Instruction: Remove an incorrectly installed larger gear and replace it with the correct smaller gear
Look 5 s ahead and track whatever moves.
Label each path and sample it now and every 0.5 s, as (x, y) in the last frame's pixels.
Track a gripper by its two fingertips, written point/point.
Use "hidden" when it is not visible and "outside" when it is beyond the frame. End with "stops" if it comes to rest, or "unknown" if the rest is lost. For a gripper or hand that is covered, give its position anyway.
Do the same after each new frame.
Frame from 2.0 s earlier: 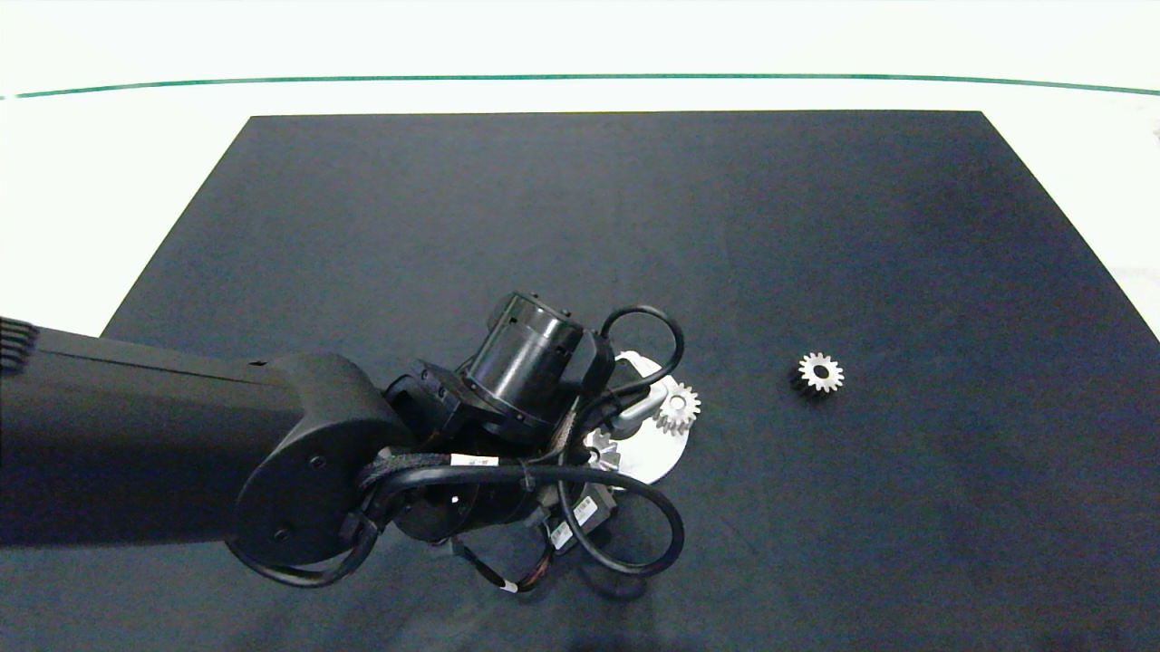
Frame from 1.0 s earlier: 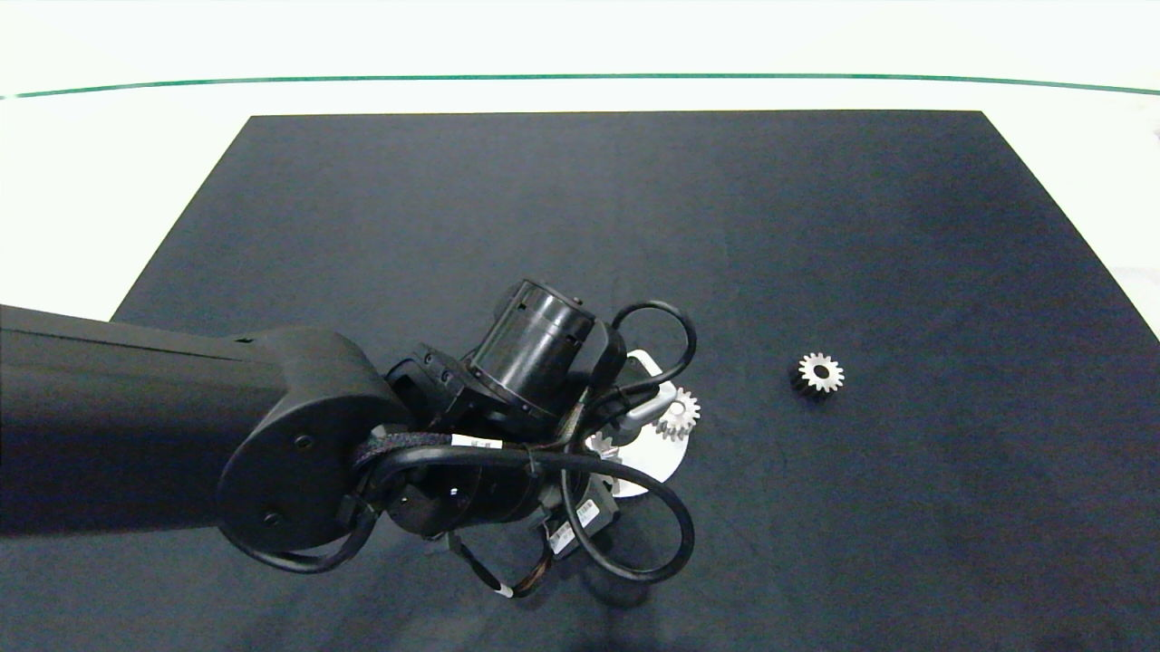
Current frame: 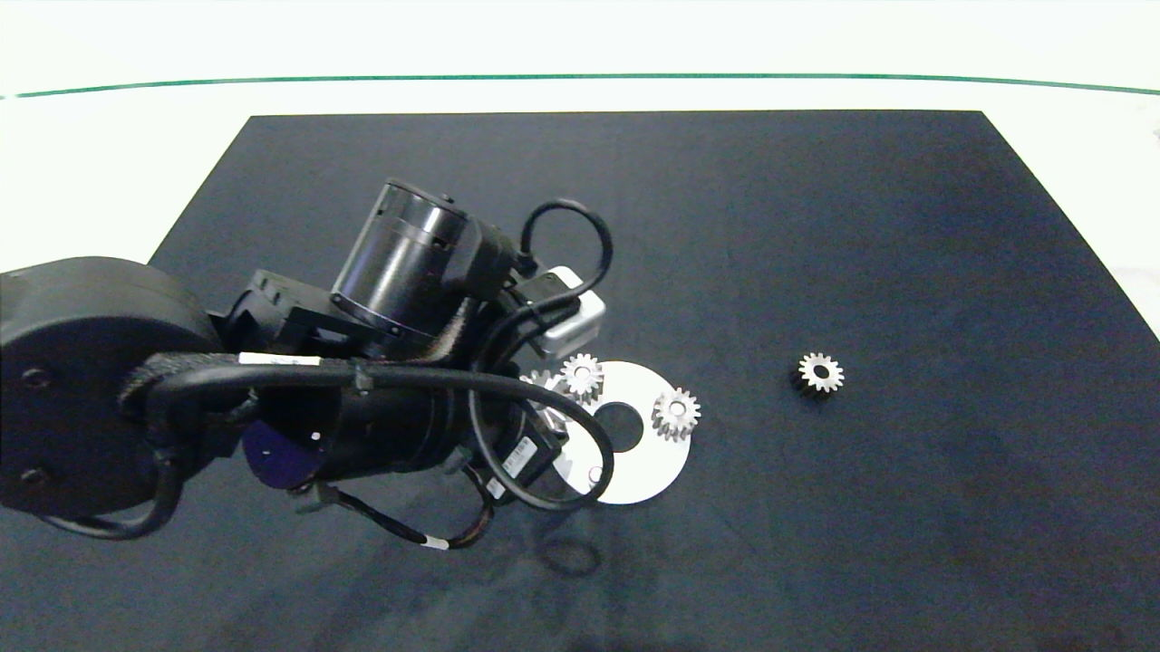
larger silver gear: (540, 398) (437, 428) (431, 431) (436, 455) (430, 457) (412, 465) (405, 482) stops
robot's left gripper: (538, 402)/(555, 425) (428, 431)/(445, 453) (422, 435)/(440, 455) (429, 459)/(446, 479) (431, 461)/(448, 480) (399, 465)/(418, 483) (383, 472)/(431, 524) (374, 461)/(444, 536) (355, 443)/(432, 520) (243, 453)/(337, 539) (40, 460)/(174, 537)
robot's right gripper: outside outside outside outside outside outside outside outside outside (1117, 488)/outside (965, 426)/(1077, 403)

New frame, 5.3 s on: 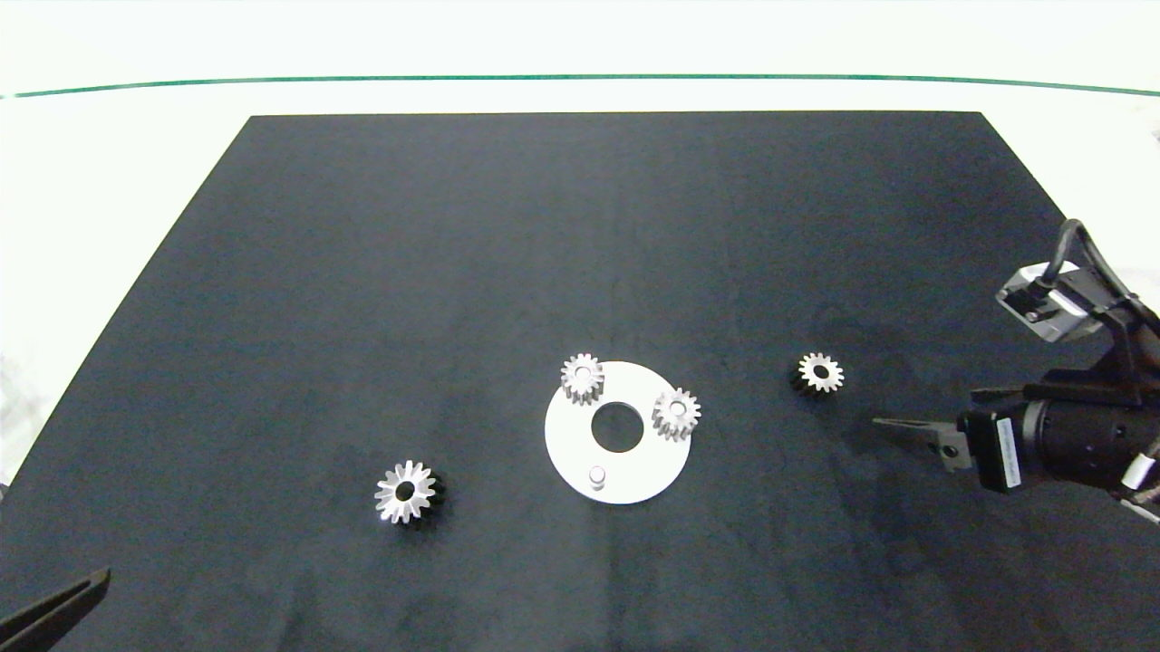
smaller silver gear: (819, 373) (819, 373) (819, 373) (819, 373) (819, 373) (819, 373) (820, 372) (821, 371) (819, 369) (807, 367) (772, 375)
robot's left gripper: outside/(98, 574) outside/(60, 595) outside/(64, 607) outside/(69, 615) outside/(70, 620) outside/(72, 641) outside/(70, 645) outside/(73, 648) outside outside outside
robot's right gripper: (889, 418)/(987, 390) (828, 392)/(917, 365) (795, 386)/(880, 359) (788, 375)/(868, 352) (794, 373)/(862, 353) (795, 375)/(849, 359) (802, 373)/(844, 360) (811, 373)/(839, 364) (816, 372)/(835, 366) (800, 362)/(820, 355) (759, 375)/(779, 363)

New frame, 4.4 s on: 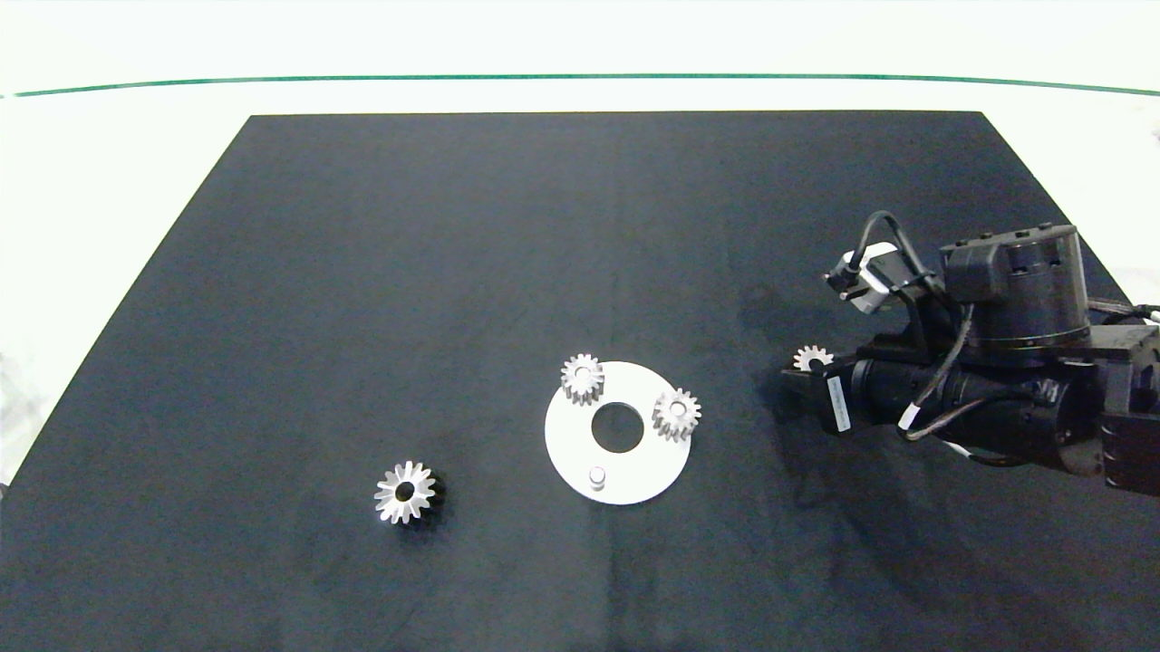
smaller silver gear: (814, 366) (779, 373) (712, 386) (651, 421) (600, 455) (597, 455) (594, 458) (595, 469) (596, 475) stops
robot's right gripper: (804, 366)/(823, 359) (769, 372)/(789, 361) (704, 383)/(724, 369) (612, 413)/(630, 397) (591, 458)/(608, 439) (590, 457)/(606, 438) (587, 461)/(603, 443) (587, 473)/(603, 453) (563, 513)/(635, 427) (585, 493)/(663, 409) (705, 437)/(805, 367)

